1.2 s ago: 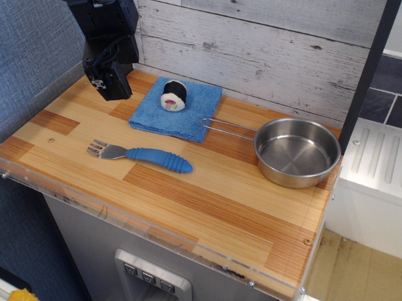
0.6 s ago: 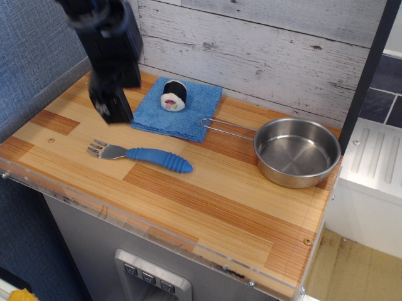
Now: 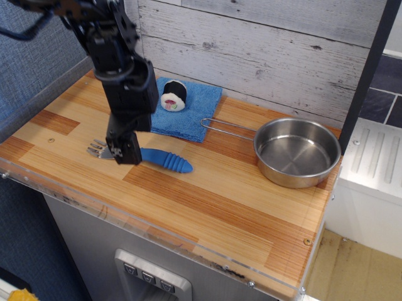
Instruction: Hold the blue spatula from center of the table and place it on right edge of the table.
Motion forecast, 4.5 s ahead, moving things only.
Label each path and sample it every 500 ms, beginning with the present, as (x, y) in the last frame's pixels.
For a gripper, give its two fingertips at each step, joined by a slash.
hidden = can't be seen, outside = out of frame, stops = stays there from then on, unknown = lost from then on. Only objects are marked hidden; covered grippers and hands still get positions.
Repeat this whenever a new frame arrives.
fork with blue handle: (142, 157) (142, 158) (143, 161) (158, 163) (183, 165) (212, 185) (229, 212) (229, 221) stops
black robot gripper: (126, 163)/(136, 147) (133, 172)/(141, 157) (138, 173)/(144, 161) (151, 176)/(158, 163) (172, 179)/(180, 166) (200, 201)/(209, 187) (219, 229)/(227, 214) (222, 240)/(231, 222) (221, 245)/(232, 224) (217, 220)/(229, 202)

